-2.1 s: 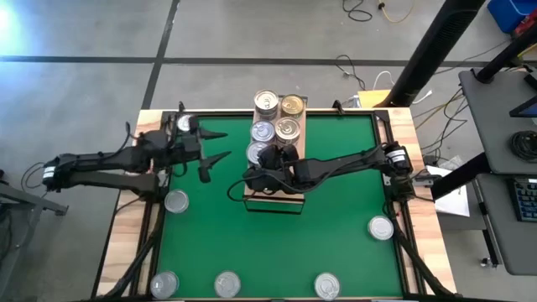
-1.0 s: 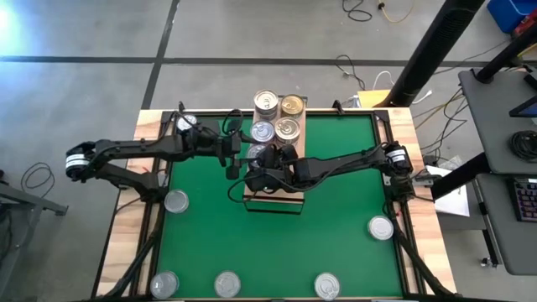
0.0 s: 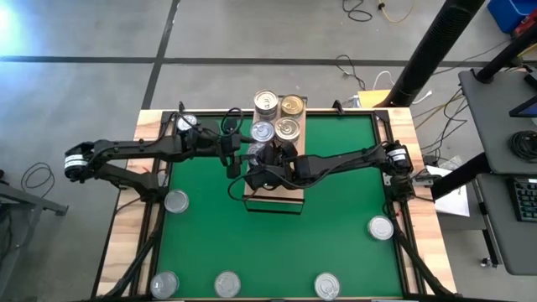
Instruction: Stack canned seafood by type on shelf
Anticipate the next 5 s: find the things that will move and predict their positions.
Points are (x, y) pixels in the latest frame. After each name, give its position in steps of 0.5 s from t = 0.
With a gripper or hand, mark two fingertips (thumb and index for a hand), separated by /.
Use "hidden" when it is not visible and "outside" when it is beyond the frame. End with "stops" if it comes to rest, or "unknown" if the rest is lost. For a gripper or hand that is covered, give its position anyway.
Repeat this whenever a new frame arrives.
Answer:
robot's left gripper: (257, 143)/(258, 154) (260, 152)/(260, 153) (258, 152)/(258, 152) (258, 152)/(258, 152) (258, 151)/(258, 151) (258, 144)/(258, 144) (236, 172)/(236, 172) (211, 226)/(211, 226) (223, 195)/(223, 195) (210, 141)/(210, 141) (216, 190)/(216, 190)
robot's right gripper: (251, 167)/(268, 153) (252, 167)/(269, 152) (250, 171)/(266, 156) (253, 177)/(268, 161) (258, 181)/(273, 165) (262, 178)/(277, 160) (260, 177)/(277, 162) (259, 178)/(275, 161) (260, 190)/(271, 167) (271, 197)/(283, 175) (285, 248)/(291, 221)

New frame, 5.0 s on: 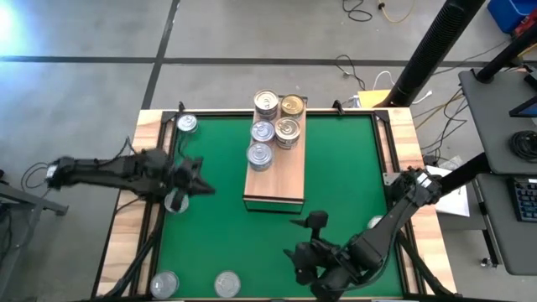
silver can with plain lid: (164, 285) (165, 285) (166, 284) (193, 273) (221, 263) (222, 262) (235, 258) (274, 245) (302, 236) (290, 242) (291, 243)
blue-labelled tuna can: (227, 284) (227, 284) (227, 284) (229, 286) (231, 287) (231, 287) (231, 287) (232, 287) (234, 287) (243, 283) (248, 272)
robot's left gripper: (216, 190)/(216, 190) (205, 243)/(205, 243) (158, 282)/(158, 282) (163, 292)/(163, 292) (207, 277)/(207, 277) (193, 271)/(193, 271) (220, 260)/(221, 262) (236, 248)/(237, 250) (244, 238)/(245, 240) (272, 235)/(274, 245) (281, 234)/(283, 243)
robot's right gripper: (285, 248)/(291, 221) (282, 280)/(285, 248) (283, 277)/(289, 248) (275, 272)/(279, 244) (274, 274)/(276, 245) (279, 275)/(278, 247) (272, 267)/(270, 242) (284, 261)/(283, 237) (320, 242)/(324, 221) (298, 253)/(298, 230) (290, 254)/(291, 232)

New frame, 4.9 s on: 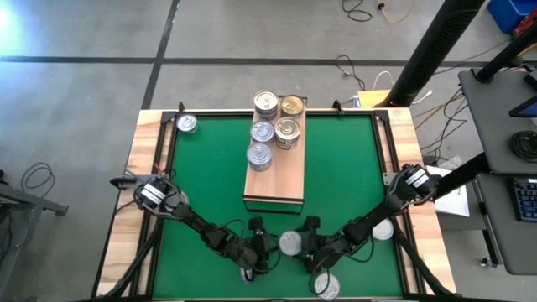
silver can with plain lid: (290, 243) (292, 243) (296, 242) (305, 234) (303, 197) (294, 170) stops
blue-labelled tuna can: (248, 272) (248, 274) (248, 274) hidden hidden (248, 257) stops
robot's left gripper: (281, 234)/(282, 243) (286, 236)/(287, 242) (287, 236)/(288, 242) (288, 241)/(289, 248) (281, 195)/(282, 202) (290, 155)/(291, 162) (287, 156)/(287, 163) (287, 173)/(286, 176) (291, 173)/(291, 173) (297, 174)/(297, 174) (296, 170)/(296, 170)
robot's right gripper: (291, 255)/(291, 232) (289, 252)/(290, 230) (288, 250)/(290, 229) (306, 255)/(306, 231) (299, 194)/(304, 171) (290, 180)/(294, 159) (281, 181)/(285, 159) (283, 181)/(289, 159) (286, 182)/(292, 160) stops

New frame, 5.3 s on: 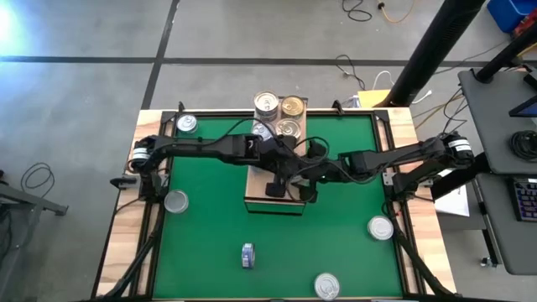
silver can with plain lid: (294, 174) (294, 174) (294, 173) (294, 172) (292, 166) (289, 162) stops
human hand: outside outside outside outside outside outside outside outside outside (216, 297)/(223, 294) (205, 296)/(211, 291)
robot's left gripper: (299, 171)/(299, 171) (299, 168)/(299, 168) (296, 169)/(296, 169) (295, 169)/(295, 169) (293, 158)/(293, 158) (294, 149)/(294, 149) (251, 107)/(251, 107) (216, 99)/(216, 99) (203, 111)/(203, 111) (200, 113)/(200, 113) (183, 124)/(183, 124)
robot's right gripper: (292, 184)/(297, 162) (291, 184)/(296, 162) (292, 185)/(298, 165) (302, 184)/(306, 164) (303, 184)/(308, 165) (302, 184)/(308, 164) (303, 186)/(309, 167) (307, 194)/(311, 176) (307, 196)/(312, 179) (312, 199)/(318, 183) (312, 198)/(318, 181)

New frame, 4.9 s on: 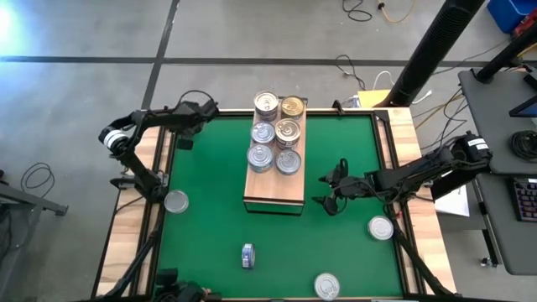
silver pull-tab can: hidden hidden hidden (213, 197) (222, 258) (222, 280) (222, 280) (222, 280) (222, 280) (222, 280) (241, 282)
grey-lidded can: (176, 201) (175, 208) (174, 215) (173, 221) stops
robot's left gripper: (182, 126)/(182, 126) (187, 124)/(187, 124) (194, 152)/(194, 152) (212, 195)/(212, 195) (223, 257)/(223, 257) (211, 293)/(211, 293) outside (203, 293)/outside (190, 279)/(196, 298) (210, 275)/(214, 294) (234, 273)/(237, 292)
robot's right gripper: (312, 197)/(318, 180) (313, 207)/(319, 191) (315, 219)/(319, 202) (314, 226)/(316, 207) (318, 240)/(318, 219) (290, 275)/(292, 248) (281, 288)/(283, 259) (281, 288)/(284, 260) (280, 288)/(283, 260) (287, 297)/(288, 268) (289, 298)/(290, 271)

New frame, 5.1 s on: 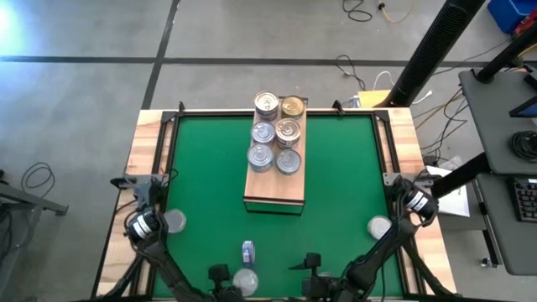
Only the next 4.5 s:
blue-labelled tuna can: (248, 253) (248, 255) hidden (238, 141) (202, 129) (183, 123) (187, 124) (192, 124) stops
silver pull-tab can: (245, 282) (258, 284) (304, 237) (320, 216) (321, 216) (315, 231) (308, 242) (302, 252) (298, 257) (295, 257)
robot's left gripper: (238, 272)/(241, 292) (255, 268)/(256, 288) (265, 240)/(268, 258) (268, 237)/(270, 255) (228, 225)/(234, 242) (227, 226)/(235, 243) (253, 238)/(259, 257) (274, 246)/(280, 264) (281, 228)/(289, 244) (283, 222)/(293, 238)
robot's right gripper: (289, 298)/(290, 271) (290, 292)/(291, 265) (289, 287)/(288, 262) (306, 251)/(309, 227) (322, 220)/(329, 200) (312, 235)/(317, 215) (311, 271)/(306, 247) (313, 268)/(310, 245) (297, 268)/(294, 245) (291, 262)/(288, 239)

